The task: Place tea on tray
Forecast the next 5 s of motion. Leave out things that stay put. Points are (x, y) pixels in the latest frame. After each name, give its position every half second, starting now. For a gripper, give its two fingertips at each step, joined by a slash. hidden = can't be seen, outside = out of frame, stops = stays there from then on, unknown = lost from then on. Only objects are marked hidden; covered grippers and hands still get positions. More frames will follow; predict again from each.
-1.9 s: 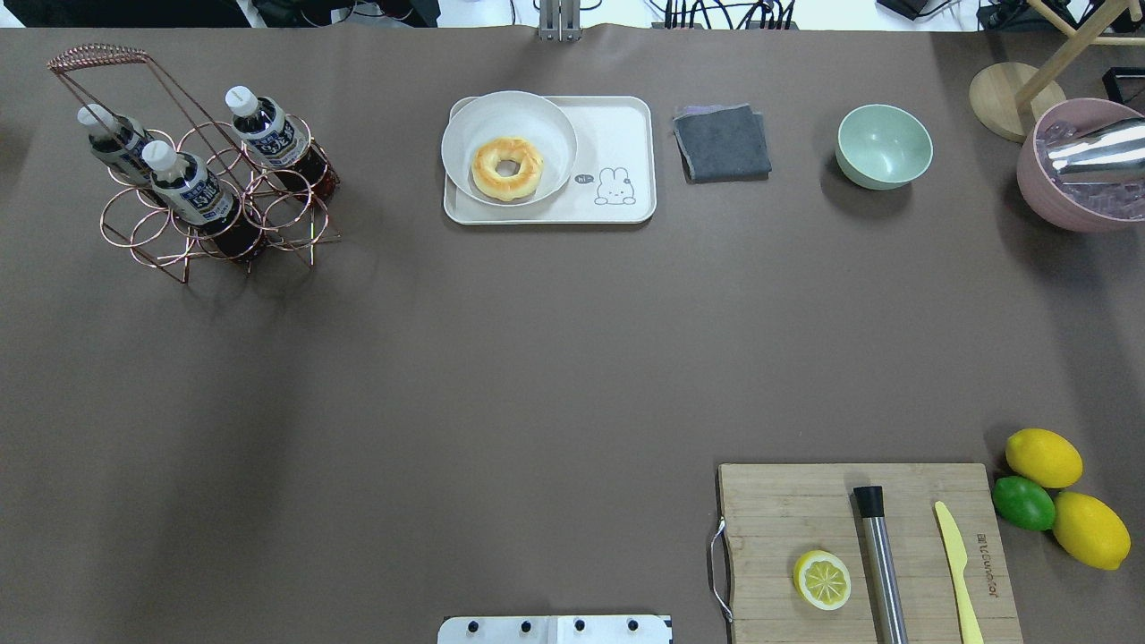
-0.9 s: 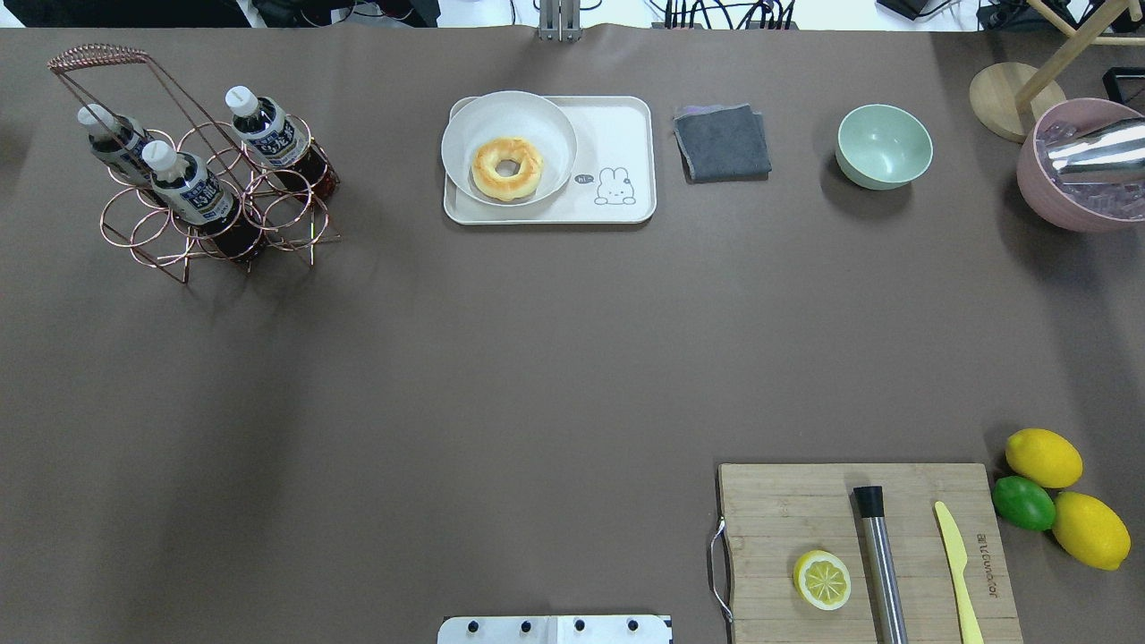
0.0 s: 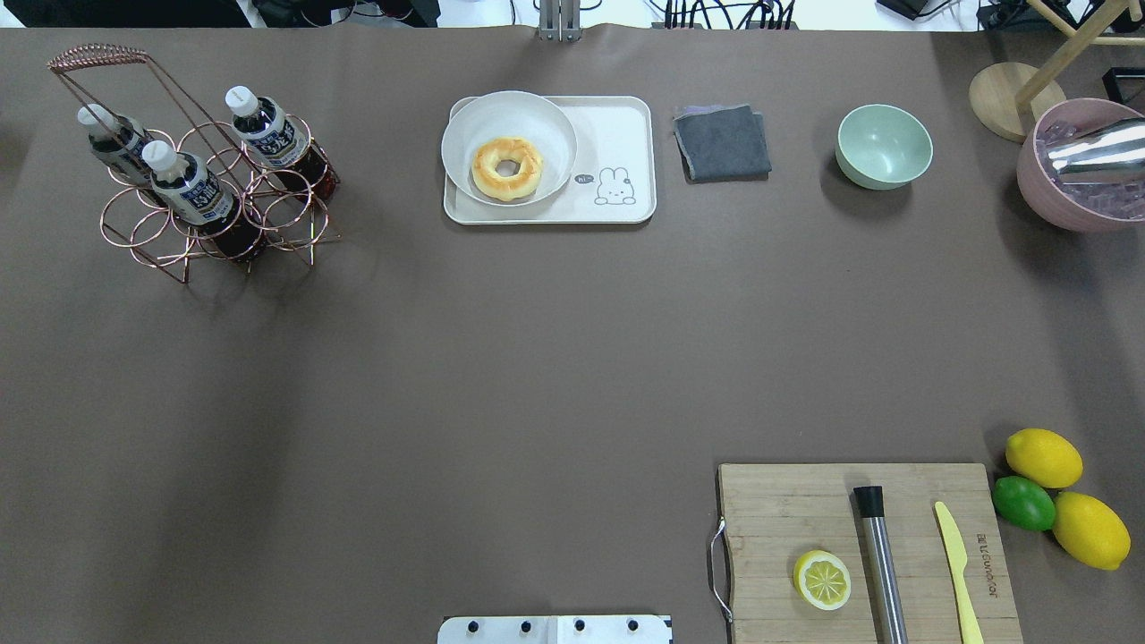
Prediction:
dark tea bottle with white cap: (204, 204) (204, 204) (204, 204) (204, 204) (204, 204) (204, 204) (204, 204) (204, 204) (204, 204) (204, 204) (187, 184)
robot's left gripper: outside outside outside outside outside/(82, 121) (106, 146)/(183, 146) (116, 159)/(187, 160) (116, 158)/(184, 161) (127, 162)/(181, 163) (137, 162)/(181, 164) (150, 153)/(178, 154)

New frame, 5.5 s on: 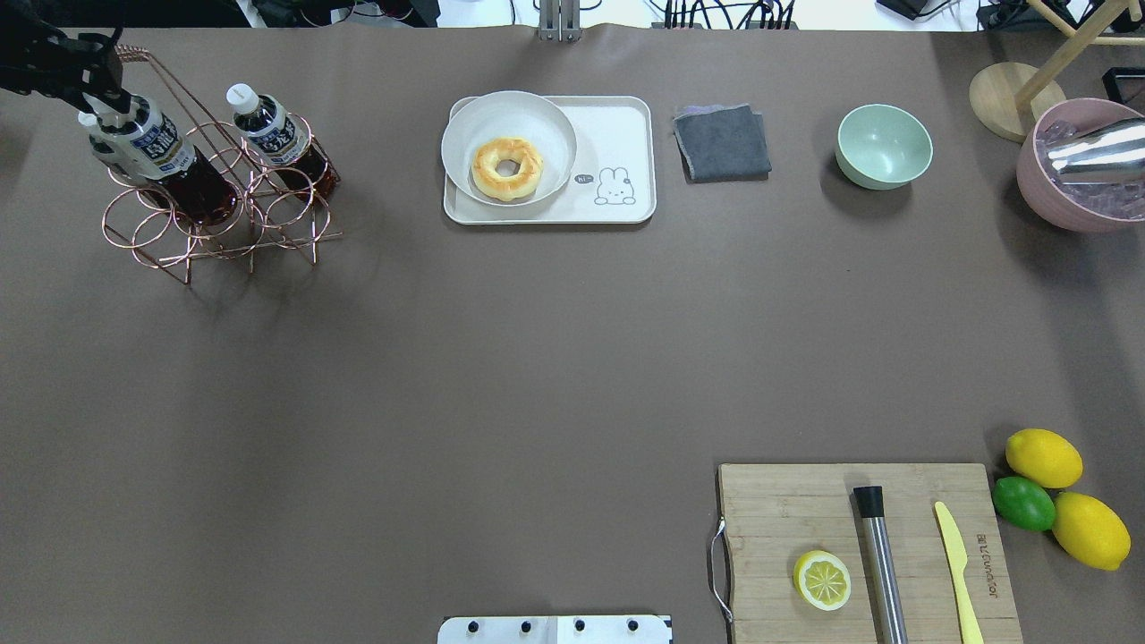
dark tea bottle with white cap: (166, 161) (174, 145) (305, 162) (430, 240) (555, 318) (564, 346) stops
robot's left gripper: (97, 105)/(127, 106) (65, 65)/(102, 63) (257, 104)/(294, 97) (491, 230)/(523, 227) (536, 278)/(566, 277) (545, 307)/(574, 307) (544, 312)/(573, 312) (514, 310)/(594, 310) (397, 269)/(480, 271) (231, 194)/(311, 207) (152, 160)/(230, 175)
robot's right gripper: outside outside outside outside outside outside outside outside outside (879, 203)/(958, 218) (602, 271)/(687, 285)

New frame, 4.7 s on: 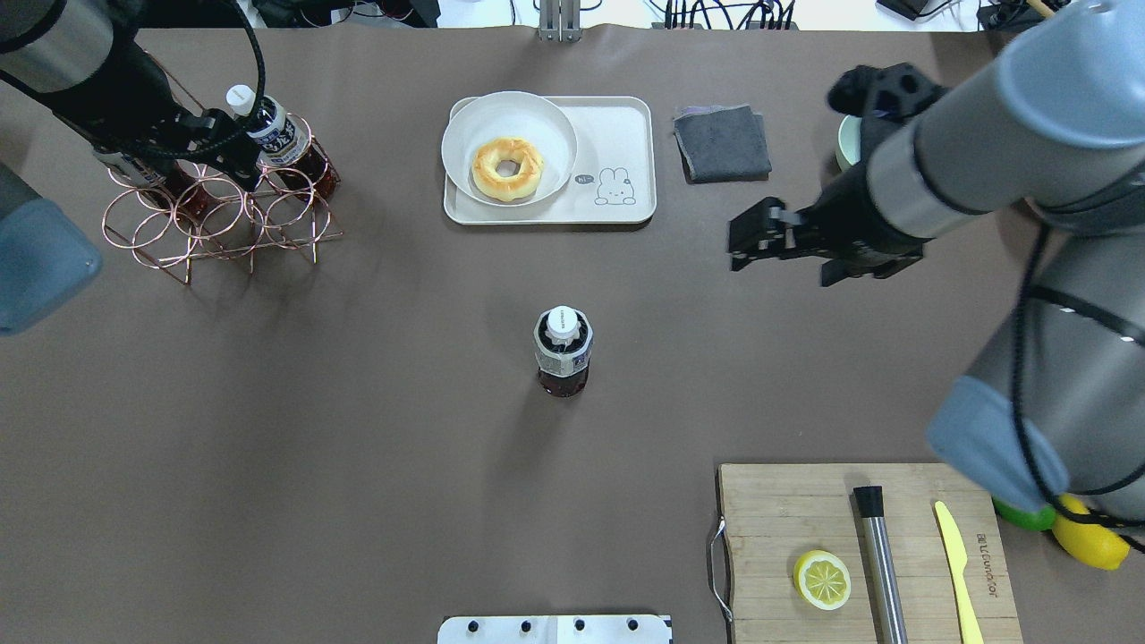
dark tea bottle with white cap: (564, 352) (564, 352) (566, 345) (582, 286) (598, 226) (613, 172) (619, 140) (624, 109) stops
robot's left gripper: (177, 169)/(256, 184) (149, 161)/(228, 176) (148, 170)/(227, 184) (147, 171)/(226, 185) (143, 175)/(221, 188) (137, 176)/(217, 189) (138, 173)/(218, 187) (140, 173)/(221, 187) (139, 175)/(219, 189) (122, 161)/(203, 174) outside/(55, 136)
robot's right gripper: (752, 245)/(834, 258) (558, 284)/(643, 297) (532, 304)/(610, 311) (537, 313)/(588, 317) (549, 276)/(579, 277) (607, 107)/(635, 107) (624, 42)/(651, 42) (616, 52)/(641, 52) (605, 55)/(639, 54) (625, 36)/(699, 39) (865, 48)/(942, 36)

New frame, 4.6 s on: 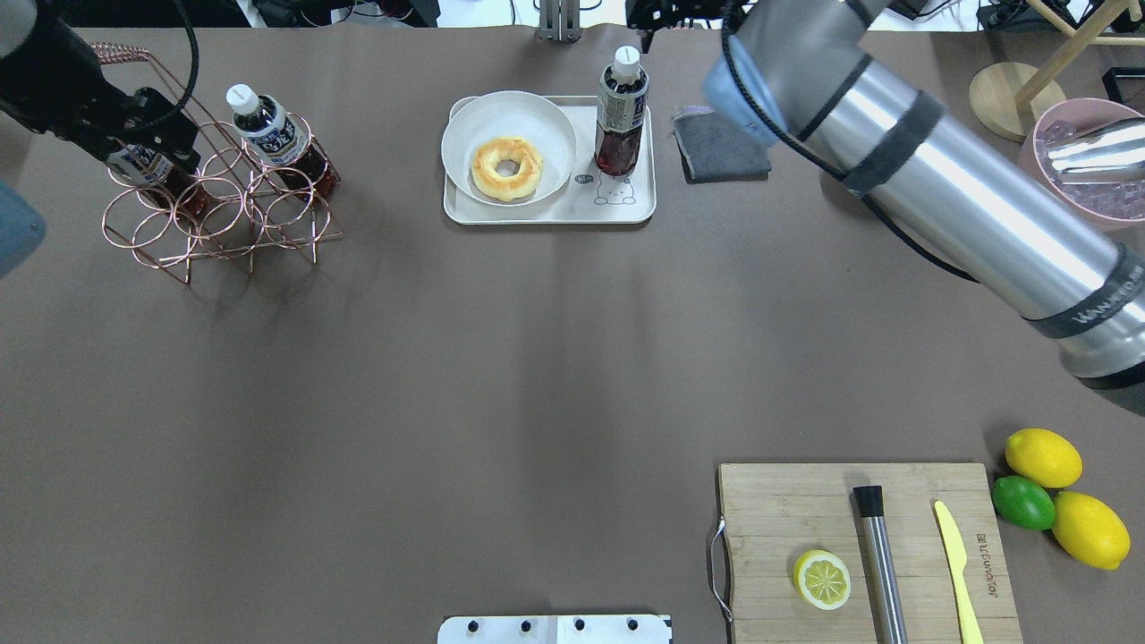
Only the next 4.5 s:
robot's left gripper: (112, 154)/(194, 167) outside/(28, 134) outside outside outside outside outside outside outside outside
robot's right gripper: (644, 35)/(719, 38) (903, 58)/(980, 44) outside outside outside outside outside stops

